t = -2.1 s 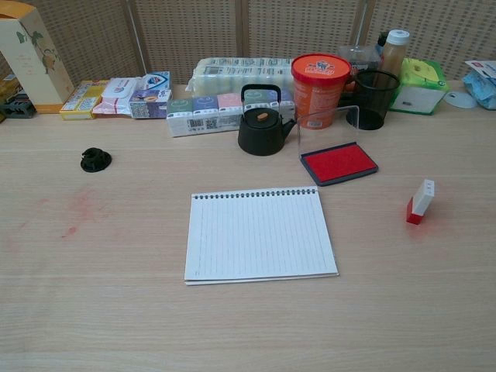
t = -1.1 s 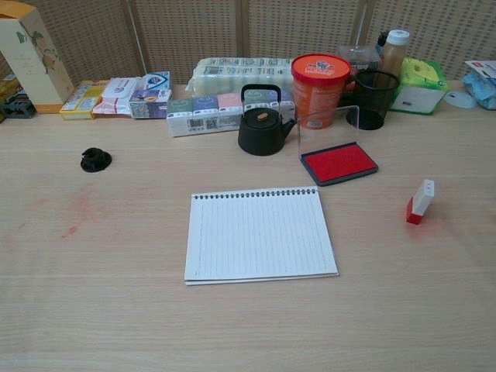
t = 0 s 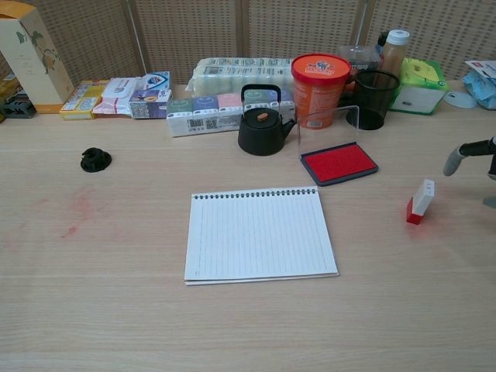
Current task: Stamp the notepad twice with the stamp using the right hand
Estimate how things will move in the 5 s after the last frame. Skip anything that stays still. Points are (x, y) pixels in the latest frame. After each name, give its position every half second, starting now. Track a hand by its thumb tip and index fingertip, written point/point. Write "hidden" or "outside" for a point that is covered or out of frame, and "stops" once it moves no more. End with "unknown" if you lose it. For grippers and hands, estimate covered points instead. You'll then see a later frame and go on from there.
red and white stamp: (420, 202) (420, 202) (420, 202) (410, 202) (409, 200) (409, 200) (407, 200) (403, 197) (388, 178) (348, 144) (325, 143)
right robot hand: (484, 202)/(446, 174) (455, 204)/(417, 173) (440, 199)/(405, 167) (414, 200)/(384, 167) (417, 198)/(393, 173) (414, 197)/(395, 181) (409, 197)/(394, 184) (407, 193)/(397, 184) (392, 173)/(382, 166) (349, 140)/(340, 134) (324, 138)/(316, 133)

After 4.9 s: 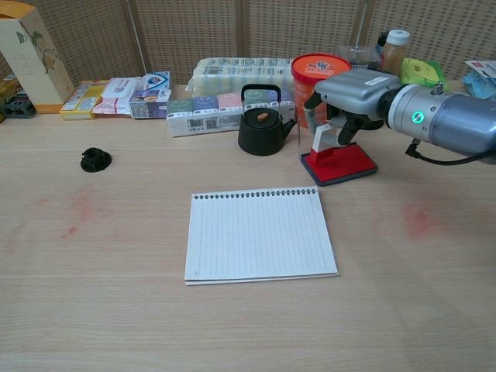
red and white stamp: (324, 143) (329, 145) (332, 150) (328, 146) (308, 126) (281, 181) (251, 189) (244, 189) (231, 194) stops
right robot hand: (323, 138)/(315, 133) (327, 140)/(319, 136) (328, 146)/(320, 141) (325, 142)/(317, 138) (308, 122)/(299, 119) (281, 177)/(270, 170) (251, 186)/(239, 180) (243, 186)/(232, 179) (232, 191)/(221, 182) (235, 195)/(225, 182) (233, 197)/(222, 185)

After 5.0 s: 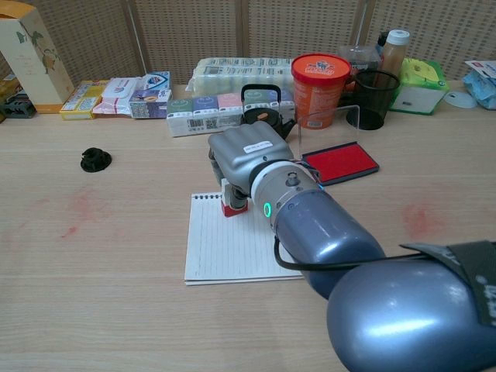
red and white stamp: (234, 196) (236, 203) (236, 202) (228, 195) (242, 158) (270, 180) (283, 195) (284, 195) (283, 197) (322, 93) (392, 116)
right robot hand: (233, 197)/(222, 185) (235, 207)/(224, 198) (238, 206)/(226, 195) (230, 197)/(218, 187) (244, 160)/(231, 150) (274, 181)/(261, 171) (286, 195)/(273, 189) (288, 195)/(275, 191) (287, 197)/(273, 191) (326, 92)/(310, 84) (399, 112)/(383, 109)

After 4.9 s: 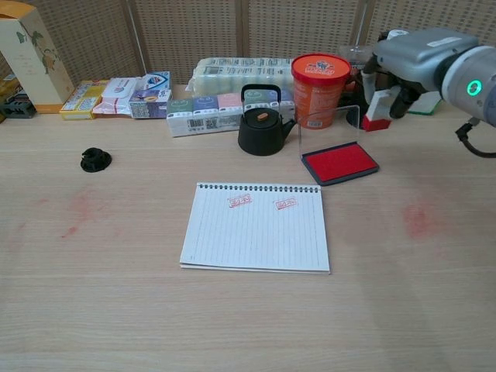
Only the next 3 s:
red and white stamp: (379, 110) (439, 141) (415, 168) (400, 183) (398, 190) stops
right robot hand: (387, 106)/(370, 102) (443, 137)/(431, 133) (419, 166)/(406, 160) (402, 181)/(392, 175) (404, 189)/(387, 175) (427, 153)/(402, 127) outside

